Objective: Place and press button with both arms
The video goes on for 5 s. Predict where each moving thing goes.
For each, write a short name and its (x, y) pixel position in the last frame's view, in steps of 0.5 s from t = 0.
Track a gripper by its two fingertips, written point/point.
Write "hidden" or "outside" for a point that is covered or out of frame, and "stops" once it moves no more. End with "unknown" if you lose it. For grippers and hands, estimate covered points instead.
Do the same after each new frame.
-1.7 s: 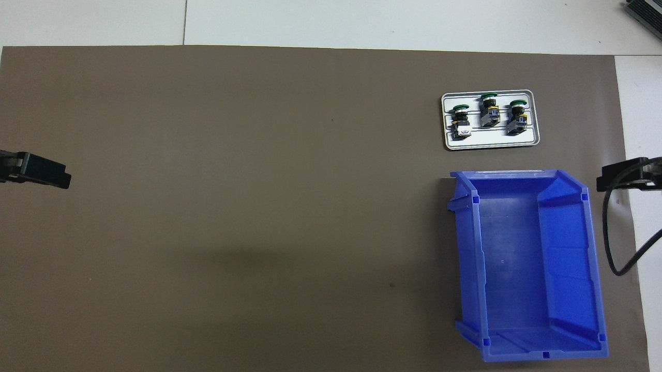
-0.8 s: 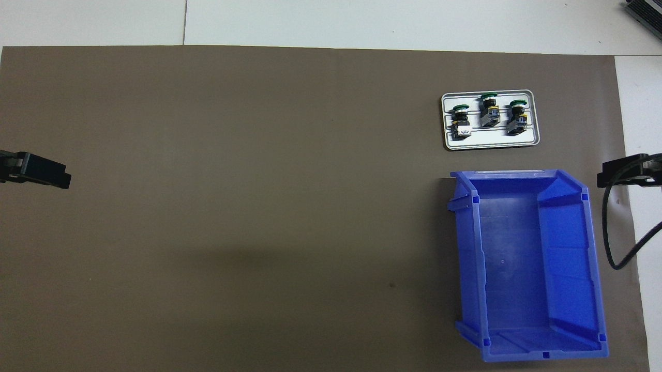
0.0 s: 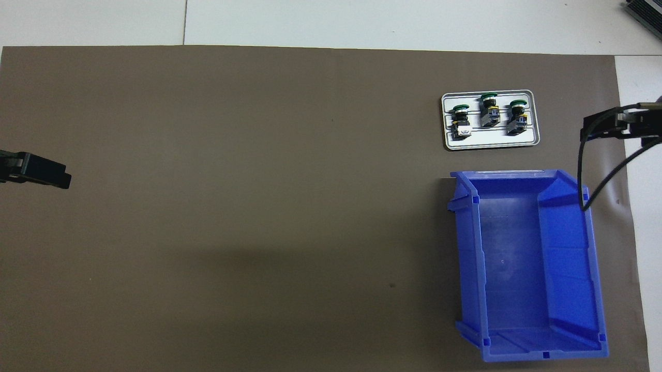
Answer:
green-capped push button: (489, 110) (489, 110) (489, 110) (489, 110) (489, 108) hidden hidden hidden hidden (301, 188) (298, 192)
robot's right gripper: (641, 139)/(584, 135) (564, 96)/(520, 94) (526, 94)/(489, 93) (508, 106)/(478, 109) (499, 111)/(483, 113) (502, 94)/(489, 94) (518, 86)/(506, 75) (413, 131)/(408, 117) (320, 186)/(319, 173) (299, 194)/(297, 181) (297, 199)/(296, 186)

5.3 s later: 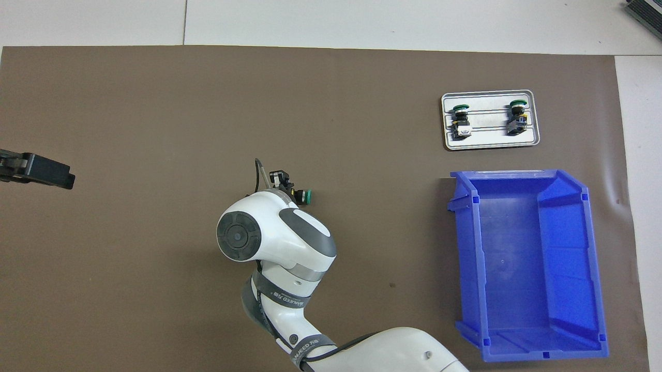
green-capped push button: (294, 196) (294, 196) (294, 196) (294, 196) (294, 196) hidden hidden hidden hidden (261, 158) (251, 159)
robot's left gripper: (66, 181)/(6, 174) (98, 174)/(41, 158) (172, 177)/(132, 143) (243, 184)/(223, 142) (282, 192)/(272, 152) (308, 201)/(301, 166) (308, 212)/(303, 180) (302, 201)/(300, 181) (295, 180)/(293, 167) (268, 164)/(264, 151) (254, 163)/(249, 151)
robot's right gripper: (294, 205)/(290, 185) (330, 171)/(317, 129) (449, 139)/(421, 97) (605, 151)/(555, 127) outside/(612, 153) (646, 185)/(589, 175) (646, 187)/(588, 181) (652, 178)/(594, 172) stops

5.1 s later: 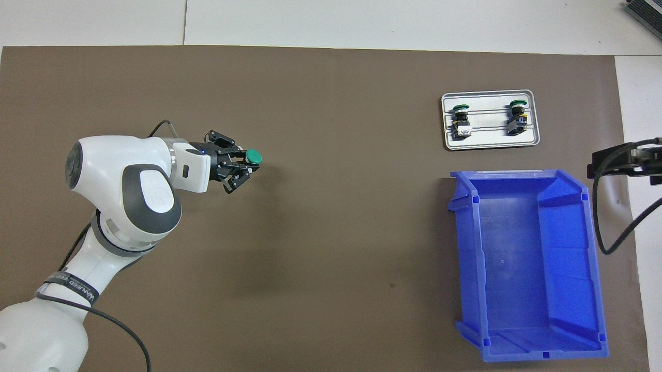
green-capped push button: (249, 159) (258, 174) (270, 197) (263, 204) (256, 210) stops
robot's left gripper: (255, 165)/(249, 153) (262, 177)/(256, 165) (275, 198)/(269, 187) (259, 203)/(253, 191) (259, 212)/(254, 200) (259, 222)/(249, 199) (254, 223)/(241, 195) (226, 221)/(216, 193) (205, 213)/(196, 187) (213, 204)/(209, 197) (228, 201)/(228, 201)
robot's right gripper: (651, 178)/(592, 172) (651, 178)/(592, 172) (651, 178)/(592, 172) (651, 178)/(592, 172) (651, 178)/(592, 172) (651, 179)/(592, 173) (643, 173)/(585, 168) (632, 166)/(574, 162) stops

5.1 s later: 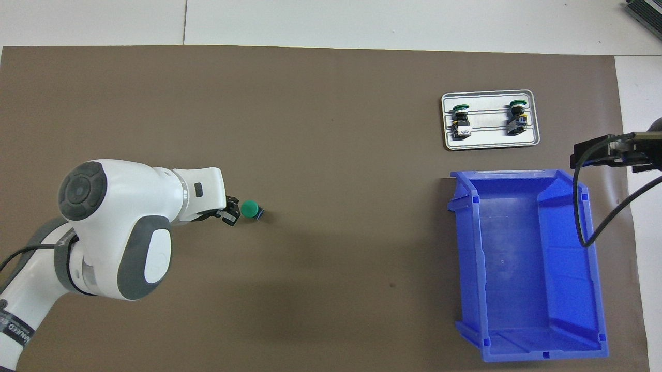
robot's left gripper: (232, 201)/(232, 201) (243, 204)/(243, 203) (250, 204)/(250, 204) (231, 200)/(231, 200) (185, 198)/(155, 187) (104, 185)/(54, 176) (62, 171)/(4, 164) (62, 173)/(4, 168) (62, 170)/(5, 165) stops
robot's right gripper: (633, 166)/(575, 162) (633, 166)/(575, 162) (638, 167)/(580, 162) (637, 168)/(579, 163) (578, 162)/(521, 161) (399, 160)/(354, 150) (295, 176)/(258, 162) (267, 202)/(230, 190) (272, 211)/(238, 201) (266, 217)/(244, 211) (262, 213)/(248, 209)

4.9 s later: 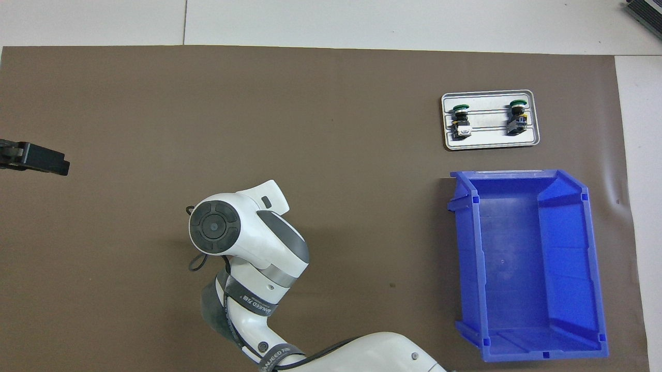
green-capped push button: hidden hidden hidden (532, 172) (522, 207) (513, 217) stops
robot's right gripper: (262, 214)/(248, 210) (287, 188)/(272, 183) (444, 131)/(426, 127) (541, 169)/(523, 168) (527, 211)/(512, 210) (518, 220)/(504, 220) (527, 221)/(498, 220) (560, 196)/(519, 194) (624, 176)/(571, 173) outside/(605, 162) outside/(605, 166)

